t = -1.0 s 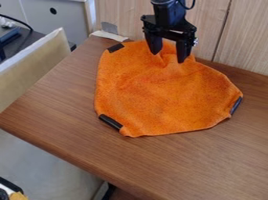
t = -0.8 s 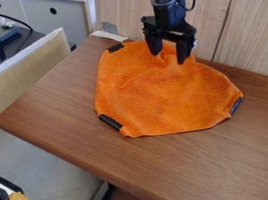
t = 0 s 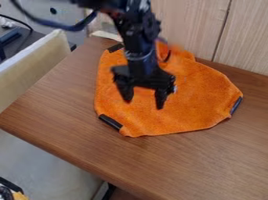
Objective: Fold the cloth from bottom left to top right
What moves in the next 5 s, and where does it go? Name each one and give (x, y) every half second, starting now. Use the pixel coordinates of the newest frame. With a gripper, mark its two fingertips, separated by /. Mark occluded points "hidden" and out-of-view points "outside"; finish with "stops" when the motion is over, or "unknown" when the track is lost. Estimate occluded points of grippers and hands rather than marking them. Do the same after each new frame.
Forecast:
orange cloth: (160, 90) (160, 90) (160, 90) (160, 90) (160, 91) (174, 91) (181, 87) (184, 86) (187, 85) (186, 85) (184, 86)
black robot gripper: (128, 102)/(160, 109) (102, 118)/(135, 119) (92, 130)/(122, 128) (101, 123)/(116, 122) (107, 122)/(113, 122) (126, 105)/(133, 104) (158, 78)/(164, 78) (167, 81)/(178, 80) (176, 84)/(192, 82) (176, 79)/(198, 77) (171, 69)/(199, 69)

